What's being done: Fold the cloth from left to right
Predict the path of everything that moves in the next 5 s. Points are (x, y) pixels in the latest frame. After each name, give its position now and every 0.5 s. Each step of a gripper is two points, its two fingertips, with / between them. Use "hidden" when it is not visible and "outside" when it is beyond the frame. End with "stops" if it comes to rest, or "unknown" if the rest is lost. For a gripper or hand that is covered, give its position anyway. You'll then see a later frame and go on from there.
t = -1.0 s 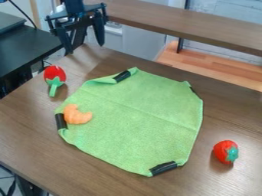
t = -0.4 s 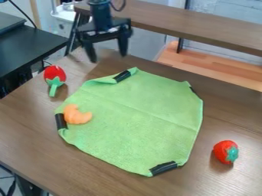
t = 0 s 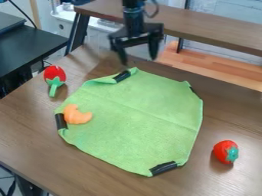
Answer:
green cloth with black taped corners: (133, 120) (133, 120) (133, 120) (133, 120) (133, 120) (133, 120) (132, 119) (129, 119) (120, 121) (104, 118) (89, 115)
black robot gripper: (125, 65)/(154, 60) (157, 78)/(184, 74) (180, 86)/(206, 83) (188, 88)/(214, 85) (188, 94)/(213, 92) (185, 100)/(209, 98) (185, 101)/(198, 99) (177, 91)/(184, 90) (136, 84)/(143, 83) (90, 80)/(97, 78) (59, 70)/(70, 69)

